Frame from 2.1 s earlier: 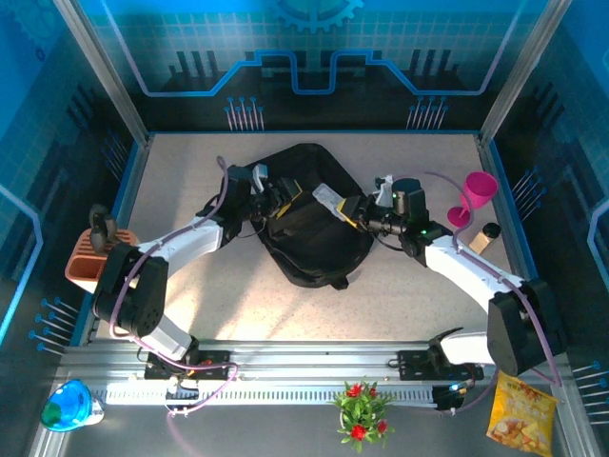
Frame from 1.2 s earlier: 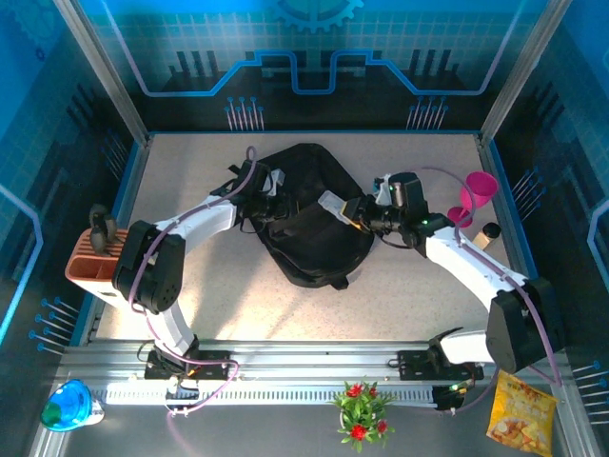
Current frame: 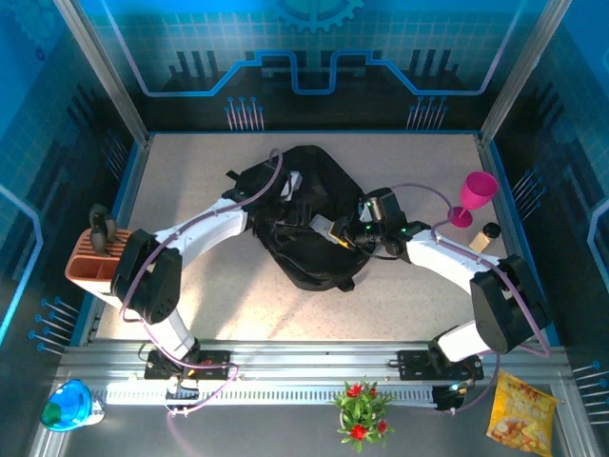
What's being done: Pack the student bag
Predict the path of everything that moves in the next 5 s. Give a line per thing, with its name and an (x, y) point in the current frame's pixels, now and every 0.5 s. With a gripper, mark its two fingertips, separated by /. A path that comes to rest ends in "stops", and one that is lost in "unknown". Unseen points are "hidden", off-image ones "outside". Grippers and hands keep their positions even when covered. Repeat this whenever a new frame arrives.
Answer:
small white rectangular packet: (324, 228) (330, 224) (323, 220) (318, 216) (317, 215) (317, 214) hidden hidden hidden hidden hidden
robot's left gripper: (292, 213)/(306, 214) (289, 215)/(301, 219) (288, 220)/(299, 223) (278, 215)/(295, 218) (243, 213)/(276, 209) (237, 216)/(270, 209) (234, 225)/(266, 215) (222, 226)/(252, 211) (219, 230)/(249, 215) stops
robot's right gripper: (332, 233)/(336, 237) (337, 227)/(340, 231) (324, 215)/(327, 219) (314, 212)/(323, 223) (333, 223)/(343, 232) (312, 214)/(316, 216) (311, 209)/(320, 214) (288, 218)/(302, 209) (279, 226)/(289, 215) (280, 231)/(290, 218) (284, 225)/(293, 218)

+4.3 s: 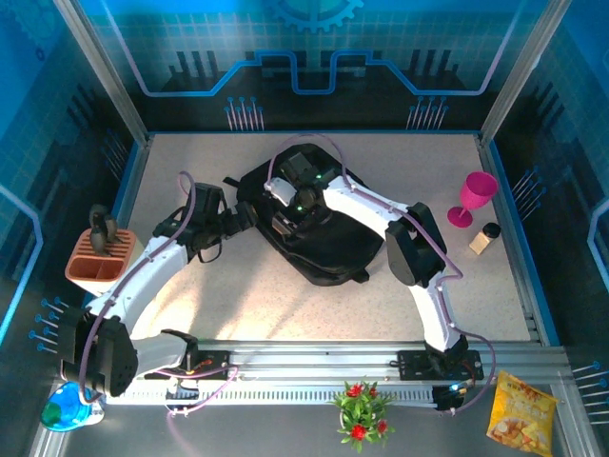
robot's left gripper: (220, 231)/(249, 216) (221, 232)/(250, 217) (221, 232)/(250, 217) (222, 233)/(251, 218) (228, 233)/(254, 218) (252, 230)/(267, 218) (270, 225)/(278, 217) (280, 221)/(286, 214) (280, 220)/(280, 220) (279, 218)/(279, 218) (267, 185)/(281, 179)
robot's right gripper: (280, 227)/(290, 215) (282, 230)/(289, 221) (290, 217)/(298, 212) (286, 220)/(297, 213) (288, 221)/(291, 219) (290, 214)/(290, 214) (291, 215)/(292, 215) (292, 215)/(292, 215) (316, 205)/(317, 205) (348, 185)/(348, 185) (351, 183)/(374, 184)

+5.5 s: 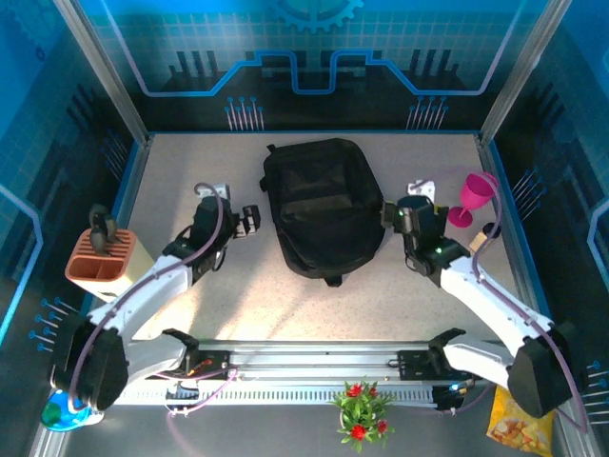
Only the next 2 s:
robot's left gripper: (217, 214)/(251, 210) (185, 233)/(221, 228) (192, 221)/(226, 220) (197, 218)/(229, 217) (197, 211)/(229, 211)
robot's right gripper: (395, 204)/(432, 207) (428, 231)/(464, 240) (413, 219)/(448, 222) (405, 214)/(438, 215) (398, 213)/(431, 212)

